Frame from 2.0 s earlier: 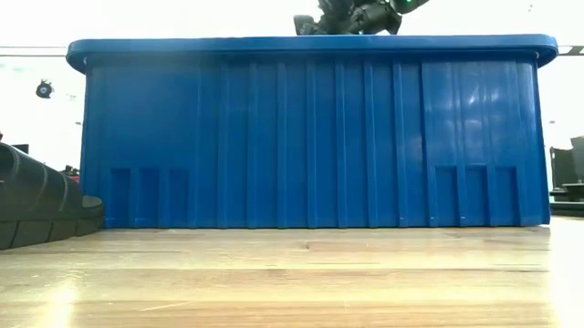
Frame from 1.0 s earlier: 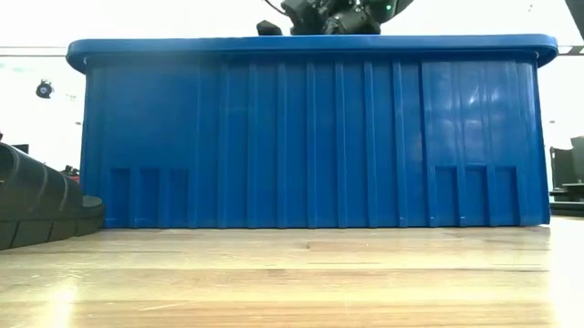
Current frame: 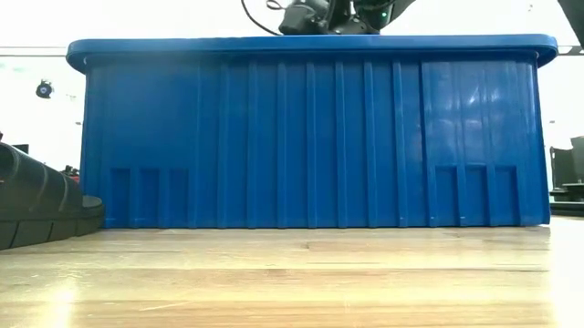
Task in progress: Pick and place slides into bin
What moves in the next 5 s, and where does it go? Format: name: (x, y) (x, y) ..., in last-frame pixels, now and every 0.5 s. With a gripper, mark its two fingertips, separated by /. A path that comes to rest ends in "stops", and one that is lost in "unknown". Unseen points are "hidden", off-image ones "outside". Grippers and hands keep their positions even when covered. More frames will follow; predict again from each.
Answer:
right gripper: (294, 133)/(330, 136) (289, 103)/(325, 107) (285, 78)/(321, 84) outside outside outside outside outside outside outside outside

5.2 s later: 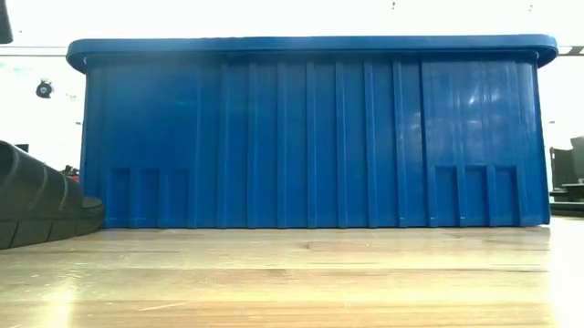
black slide sandal: (38, 200) (102, 90) (153, 2) hidden hidden hidden hidden hidden hidden hidden hidden

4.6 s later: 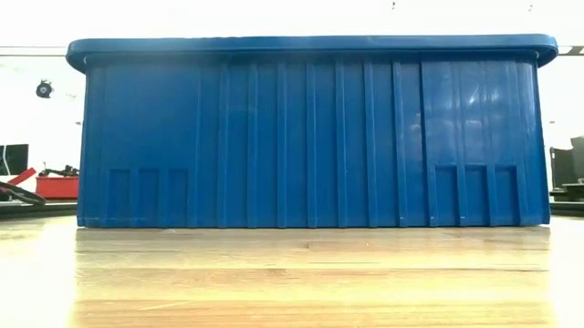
right gripper: outside outside outside outside outside outside (273, 24)/(282, 36) (281, 62)/(290, 71) (284, 87)/(294, 95) (282, 94)/(296, 102) (285, 97)/(307, 109)

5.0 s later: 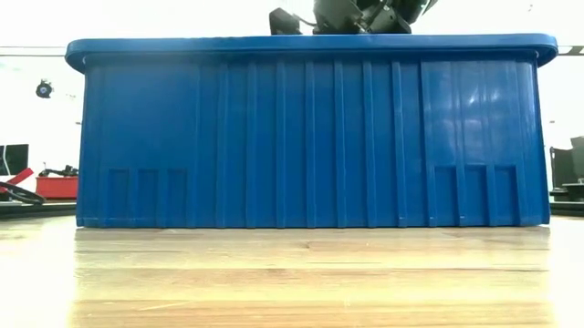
right gripper: (285, 97)/(307, 109) (277, 67)/(301, 85) (264, 36)/(292, 63) (273, 81)/(304, 94) (287, 116)/(318, 122) (298, 134)/(327, 137) (295, 115)/(325, 116) (276, 5)/(306, 0) outside outside (488, 0)/(502, 26)

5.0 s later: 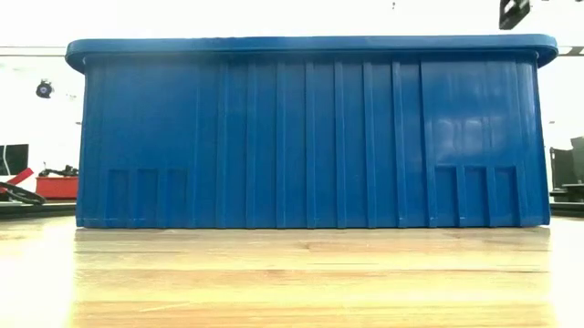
left gripper: outside outside outside outside outside (179, 0)/(190, 41) (148, 2)/(162, 46) (142, 12)/(157, 51) (137, 23)/(153, 57) (137, 26)/(152, 57) (138, 28)/(151, 54)
right gripper: (488, 0)/(502, 26) (471, 19)/(471, 53) (469, 20)/(468, 55) (469, 21)/(467, 55) (468, 22)/(466, 55) (465, 26)/(464, 56) (465, 26)/(463, 57) (464, 28)/(462, 57) (463, 30)/(461, 58) (463, 29)/(462, 55) (464, 27)/(462, 52)

